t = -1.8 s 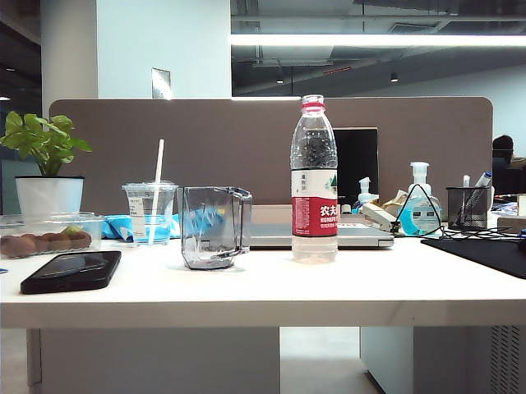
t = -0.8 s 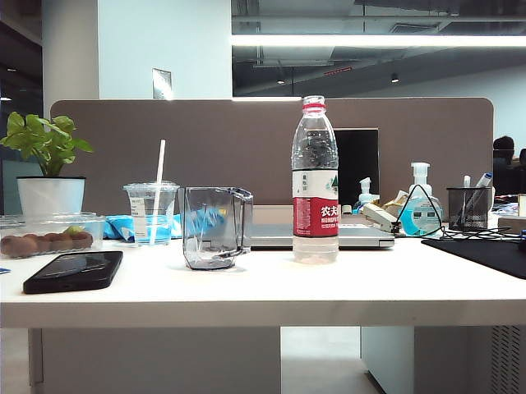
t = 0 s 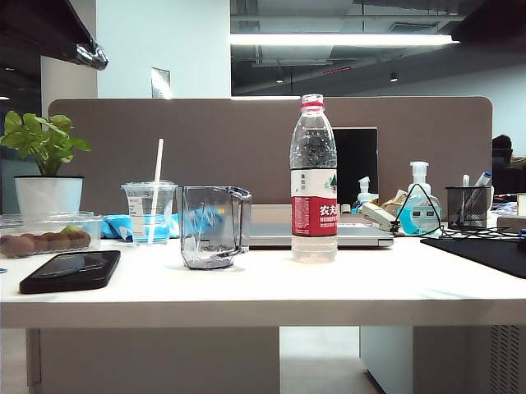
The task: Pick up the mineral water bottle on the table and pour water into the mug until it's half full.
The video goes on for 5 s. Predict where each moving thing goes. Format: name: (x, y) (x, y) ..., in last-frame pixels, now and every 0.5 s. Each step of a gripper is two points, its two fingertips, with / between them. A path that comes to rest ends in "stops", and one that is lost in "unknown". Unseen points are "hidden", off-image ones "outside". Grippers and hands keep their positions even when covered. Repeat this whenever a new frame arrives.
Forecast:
clear water bottle with red label: (314, 181) (314, 181) (312, 181) (308, 183) (294, 175) (291, 171) (305, 173) (307, 166) (305, 159) (301, 152) (292, 149)
robot's left gripper: (102, 64)/(102, 64) (100, 62)/(100, 62) (97, 65)/(97, 65) (92, 71)/(92, 71) (92, 71)/(92, 71) (92, 71)/(92, 71) (91, 71)/(91, 71) (91, 72)/(91, 72) (88, 77)/(88, 77) (82, 81)/(82, 81) (76, 84)/(76, 84)
robot's right gripper: (455, 36)/(463, 38) (353, 137)/(395, 142) (299, 168)/(341, 170) (286, 192)/(314, 193) (289, 180)/(307, 167) (293, 193)/(297, 169) (313, 194)/(310, 166) (315, 181)/(309, 153) (315, 175)/(307, 147) (312, 166)/(305, 137) (301, 164)/(294, 134)

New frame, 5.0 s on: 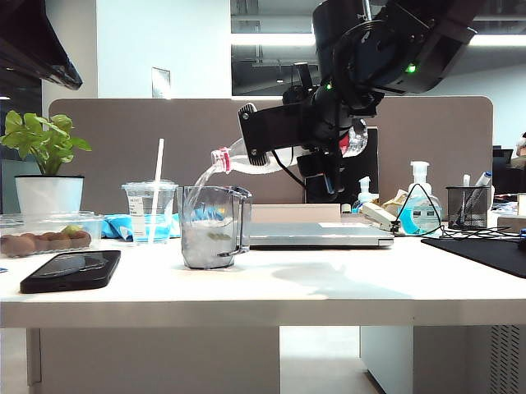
clear water bottle with red label: (292, 149) (292, 155) (295, 172) (302, 172) (296, 178) stops
robot's left gripper: (76, 84)/(76, 84) (77, 84)/(77, 84) (79, 80)/(79, 80) (79, 81)/(79, 81) (76, 85)/(76, 85) (75, 86)/(75, 86) outside outside stops
robot's right gripper: (301, 164)/(294, 134) (304, 164)/(299, 135) (289, 192)/(308, 172) (280, 187)/(309, 186) (270, 196)/(307, 195) (264, 200)/(312, 198) (286, 189)/(338, 186) (342, 131)/(374, 131) (368, 71)/(376, 73) (382, 83)/(391, 82) outside

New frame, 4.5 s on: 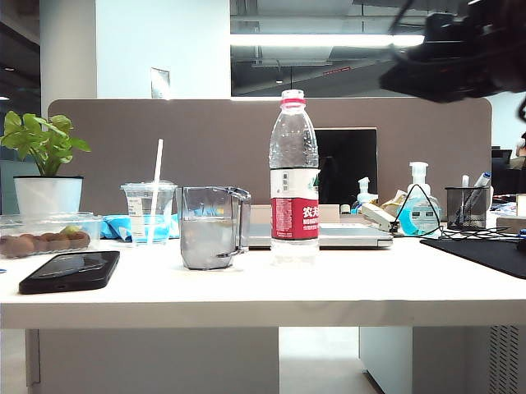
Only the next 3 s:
robot's right gripper: (387, 82)/(395, 81) outside outside outside stops

